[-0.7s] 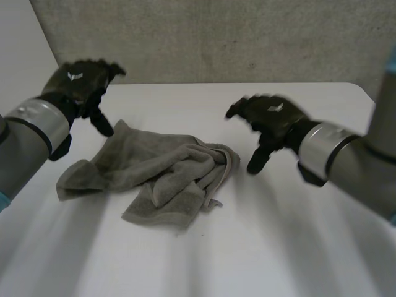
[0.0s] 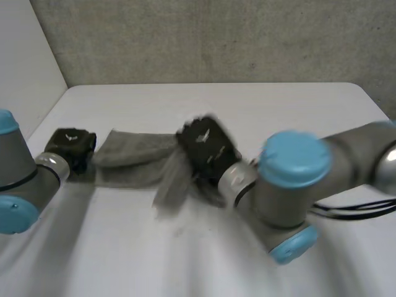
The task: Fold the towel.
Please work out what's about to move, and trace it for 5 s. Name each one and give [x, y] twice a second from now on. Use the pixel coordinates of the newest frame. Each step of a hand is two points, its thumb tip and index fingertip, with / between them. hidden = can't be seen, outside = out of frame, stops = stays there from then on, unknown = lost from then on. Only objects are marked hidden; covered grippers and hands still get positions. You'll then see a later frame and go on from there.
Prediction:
gray towel: [159, 166] [174, 173] [188, 180] [194, 183] [196, 181] [230, 146] [250, 126] [257, 125] [261, 127] [229, 152] [206, 131]
left robot hand: [80, 171]/[90, 160] [88, 168]/[100, 138] [95, 165]/[110, 117] [90, 195]/[112, 144] [90, 211]/[115, 163] [115, 213]/[140, 167] [133, 193]/[149, 168] [151, 187]/[165, 168] [171, 187]/[184, 168] [113, 150]/[123, 133] [104, 191]/[119, 171]
right robot hand: [197, 174]/[181, 145] [242, 169]/[224, 135] [288, 164]/[266, 125] [281, 172]/[252, 137] [265, 161]/[236, 136] [290, 71]/[280, 48] [333, 16]/[321, 5] [344, 16]/[333, 6] [346, 26]/[338, 14] [335, 80]/[325, 55] [319, 165]/[303, 150]

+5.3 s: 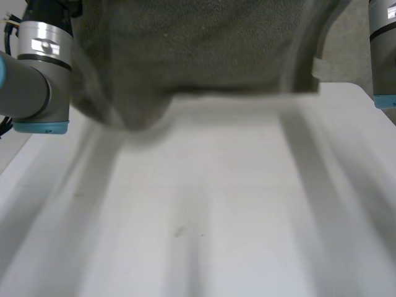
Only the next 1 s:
gray towel: [192, 46] [195, 139] [200, 141]
right robot hand: outside [301, 149]/[290, 133] [331, 148]/[325, 134]

